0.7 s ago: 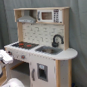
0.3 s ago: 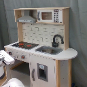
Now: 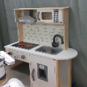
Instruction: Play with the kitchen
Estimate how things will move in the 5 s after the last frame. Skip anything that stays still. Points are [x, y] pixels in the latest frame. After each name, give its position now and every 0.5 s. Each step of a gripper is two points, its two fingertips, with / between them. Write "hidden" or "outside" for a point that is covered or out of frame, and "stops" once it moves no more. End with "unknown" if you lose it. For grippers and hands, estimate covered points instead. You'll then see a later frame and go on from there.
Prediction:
white robot gripper: [9, 53]/[15, 57] [8, 53]/[14, 57] [9, 52]/[15, 57] [13, 53]/[19, 59] [16, 54]/[22, 60] [18, 55]/[24, 62] [18, 56]/[24, 63] [20, 53]/[25, 61] [21, 53]/[26, 60] [22, 54]/[25, 59] [22, 55]/[25, 58]

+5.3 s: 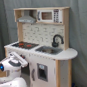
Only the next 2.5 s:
white robot gripper: [22, 55]/[25, 58] [22, 56]/[25, 57] [22, 56]/[25, 57] [21, 56]/[25, 57] [20, 57]/[25, 57] [19, 57]/[25, 58]

